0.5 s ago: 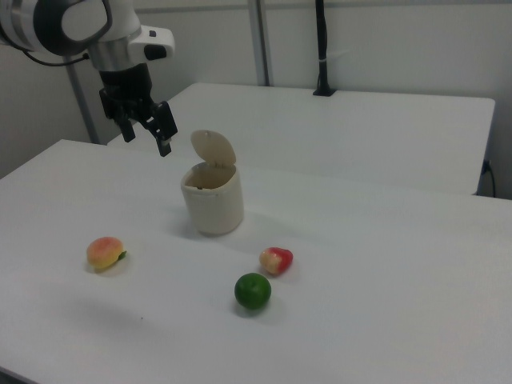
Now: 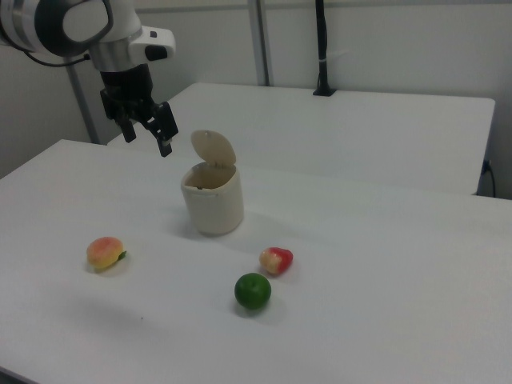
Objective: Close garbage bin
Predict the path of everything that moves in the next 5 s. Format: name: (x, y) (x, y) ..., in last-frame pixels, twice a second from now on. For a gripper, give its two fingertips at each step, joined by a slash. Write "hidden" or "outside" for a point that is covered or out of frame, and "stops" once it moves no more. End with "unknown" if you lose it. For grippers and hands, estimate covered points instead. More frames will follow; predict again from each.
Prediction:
cream garbage bin lid: (214, 149) (214, 149) (214, 149) (214, 149) (214, 149) (214, 149) (214, 149) (214, 149) (213, 150) (212, 152) (210, 160)
gripper: (167, 153)/(134, 140) (165, 153)/(140, 143) (155, 151)/(155, 151) (162, 136)/(162, 136) (176, 109)/(175, 109) (186, 98)/(185, 98) (206, 112)/(206, 112) (211, 124)/(211, 124) (215, 128)/(215, 128) (216, 132)/(215, 132) (209, 152)/(208, 152)

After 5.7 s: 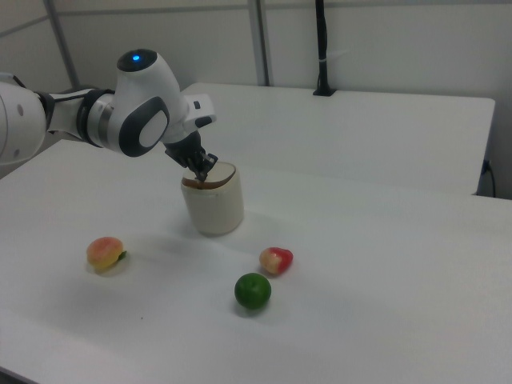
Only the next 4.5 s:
gripper: (204, 177)/(204, 177) (205, 185)/(204, 185) (205, 185)/(204, 185) (205, 185)/(204, 185) (205, 186)/(205, 186) (206, 186)/(205, 185) (204, 176)/(204, 176) (186, 163)/(176, 159) (161, 154)/(128, 142) (163, 160)/(132, 146)

